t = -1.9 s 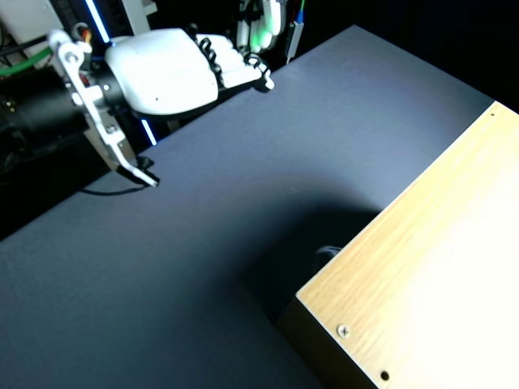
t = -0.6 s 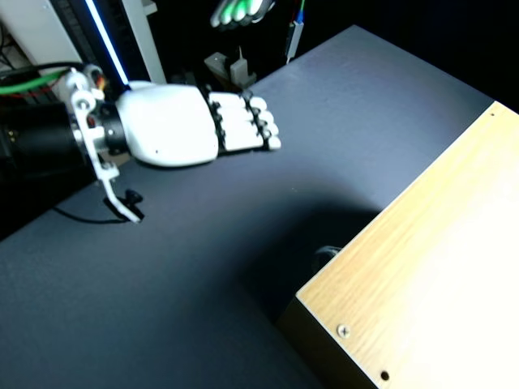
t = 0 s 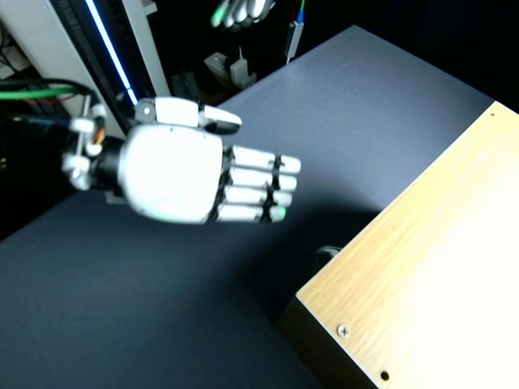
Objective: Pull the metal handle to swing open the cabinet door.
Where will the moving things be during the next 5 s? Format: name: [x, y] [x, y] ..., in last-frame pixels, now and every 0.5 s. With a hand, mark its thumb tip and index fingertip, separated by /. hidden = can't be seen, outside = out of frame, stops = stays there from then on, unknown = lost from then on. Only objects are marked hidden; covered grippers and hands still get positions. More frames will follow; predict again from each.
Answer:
brown cabinet door with metal handle: [367, 240] [367, 240] [367, 240] [367, 240] [367, 240] [367, 240] [364, 235] [357, 224] [347, 204] stops
left robot hand: [241, 123]/[300, 165] [248, 148]/[301, 210] [243, 185]/[288, 253] [255, 201]/[295, 269] [272, 200]/[312, 266] [280, 195]/[319, 262] [277, 185]/[315, 253] [265, 172]/[300, 237] [254, 159]/[277, 212] [243, 163]/[272, 204] [240, 164]/[274, 207]
right robot hand: [271, 5]/[255, 15] [271, 5]/[255, 15] [270, 5]/[253, 14] [271, 5]/[254, 15] [271, 5]/[255, 15] [270, 5]/[253, 15] [267, 8]/[251, 14] [258, 15]/[247, 13] [253, 15]/[242, 8] stops

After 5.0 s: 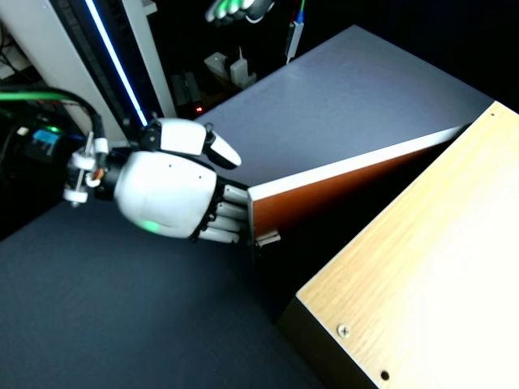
brown cabinet door with metal handle: [346, 202] [347, 204] [348, 206] [349, 208] [349, 208] [349, 208] [348, 207] [346, 200] [344, 184] [344, 159] [349, 147]
left robot hand: [240, 164]/[274, 207] [229, 163]/[270, 206] [218, 163]/[266, 205] [208, 163]/[262, 204] [198, 194]/[258, 230] [188, 225]/[253, 255] [202, 232]/[273, 262] [236, 208]/[310, 238] [241, 183]/[312, 203] [237, 151]/[300, 153] [244, 131]/[300, 133]

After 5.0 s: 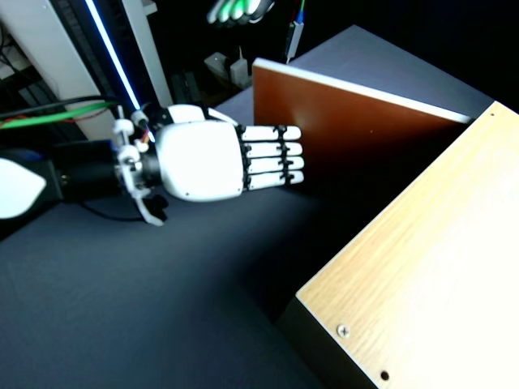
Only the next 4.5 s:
brown cabinet door with metal handle: [349, 147] [358, 138] [364, 133] [370, 128] stops
left robot hand: [244, 131]/[300, 133] [247, 112]/[302, 113] [252, 97]/[309, 99] [258, 86]/[315, 90] [261, 100]/[319, 101] [255, 107]/[319, 109] [242, 84]/[315, 82] [234, 63]/[315, 55] [227, 49]/[306, 36] [227, 49]/[305, 36]

